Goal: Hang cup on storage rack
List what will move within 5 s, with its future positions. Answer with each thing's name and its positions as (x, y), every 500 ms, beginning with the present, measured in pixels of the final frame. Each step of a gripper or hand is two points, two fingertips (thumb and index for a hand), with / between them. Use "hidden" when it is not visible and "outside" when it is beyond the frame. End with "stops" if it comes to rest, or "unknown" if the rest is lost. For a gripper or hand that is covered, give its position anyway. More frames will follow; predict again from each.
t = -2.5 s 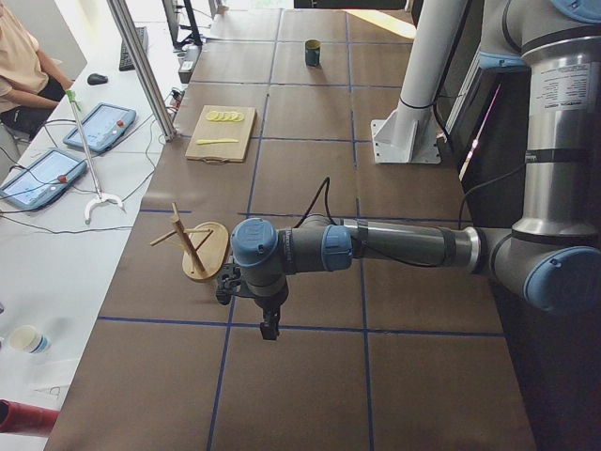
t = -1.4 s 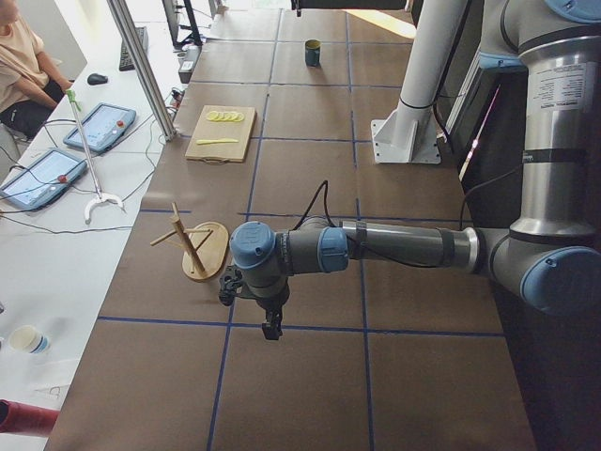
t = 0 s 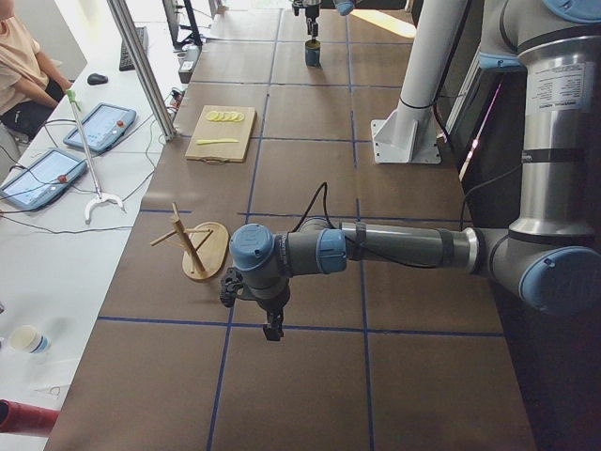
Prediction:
dark teal cup: (313, 53) (313, 54) (313, 54) (314, 55) (309, 71) (303, 89) (298, 106) (300, 114) (302, 123) (304, 130) (304, 130)
robot's left gripper: (280, 334)/(285, 300) (285, 342)/(289, 308) (290, 347)/(293, 313) (290, 347)/(294, 312) (290, 347)/(293, 312) (290, 346)/(293, 311) (290, 344)/(293, 310) (291, 342)/(295, 308) (291, 342)/(295, 308) (289, 340)/(294, 307) (279, 323)/(287, 291)
robot's right gripper: (315, 47)/(311, 40) (314, 50)/(310, 42) (314, 55)/(310, 48) (312, 55)/(311, 54) (308, 54)/(308, 53) (297, 70)/(297, 69) (299, 103)/(298, 103) (305, 122)/(305, 122) (307, 125)/(306, 121) (305, 103)/(303, 93) (281, 66)/(278, 56)

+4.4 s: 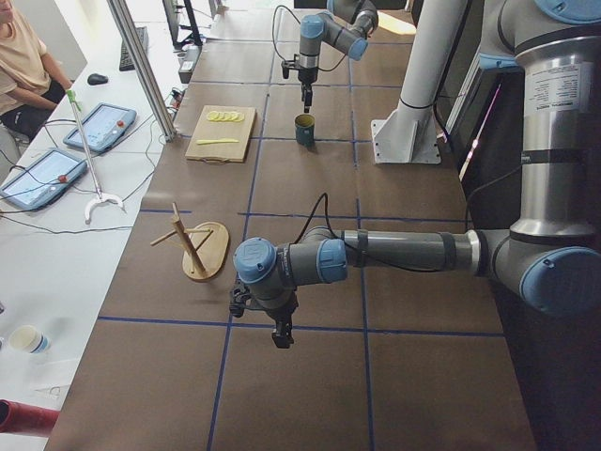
dark teal cup: (304, 130) (304, 130) (304, 130) (304, 130) (304, 130) (304, 130) (304, 130) (304, 130) (305, 129) (305, 128) (296, 118)
robot's left gripper: (290, 341)/(295, 308) (282, 327)/(289, 295) (265, 312)/(275, 280) (236, 290)/(250, 261) (231, 255)/(249, 232) (250, 197)/(271, 182) (278, 157)/(298, 147) (291, 140)/(310, 132) (297, 143)/(315, 134) (306, 141)/(317, 136) (311, 135)/(314, 133)
robot's right gripper: (308, 112)/(306, 102) (285, 75)/(283, 65) (281, 46)/(277, 37) (300, 24)/(296, 16) (321, 8)/(318, 0) (325, 6)/outside stops

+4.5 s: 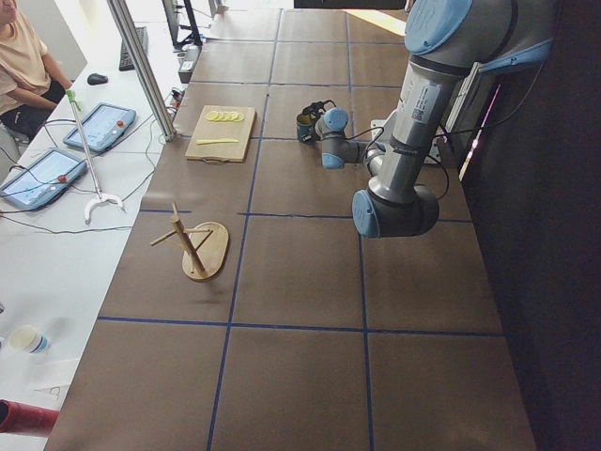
dark teal cup: (305, 128) (295, 118) (285, 108) (254, 106) (220, 113) (195, 133) (181, 158) (176, 181) (179, 193) (181, 205) (182, 209)
robot's left gripper: (306, 141)/(317, 136) (311, 135)/(314, 133) (303, 121)/(306, 117) (272, 109)/(272, 103) (234, 102)/(232, 97) (206, 119)/(202, 115) (188, 150)/(183, 147) (187, 169)/(183, 167) (189, 181)/(185, 180) (192, 192)/(187, 190) (192, 195)/(187, 194)

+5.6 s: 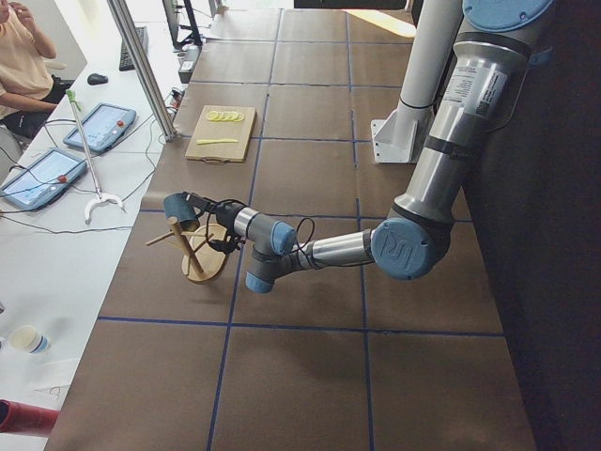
human hand on the right: (14, 10)/(11, 4) (5, 9)/(2, 3) (9, 12)/(7, 5) (17, 14)/(18, 6) (18, 17)/(19, 10) (19, 20)/(19, 15) (22, 26)/(21, 22) (52, 62)/(57, 64) (68, 75)/(73, 79) stops
robot's left gripper: (203, 201)/(184, 195) (213, 203)/(194, 197) (235, 204)/(220, 193) (251, 213)/(250, 187) (239, 243)/(250, 215) (210, 286)/(230, 262) (178, 339)/(206, 323) (160, 367)/(194, 353) (208, 361)/(228, 332) (240, 354)/(247, 319) (253, 346)/(257, 311)

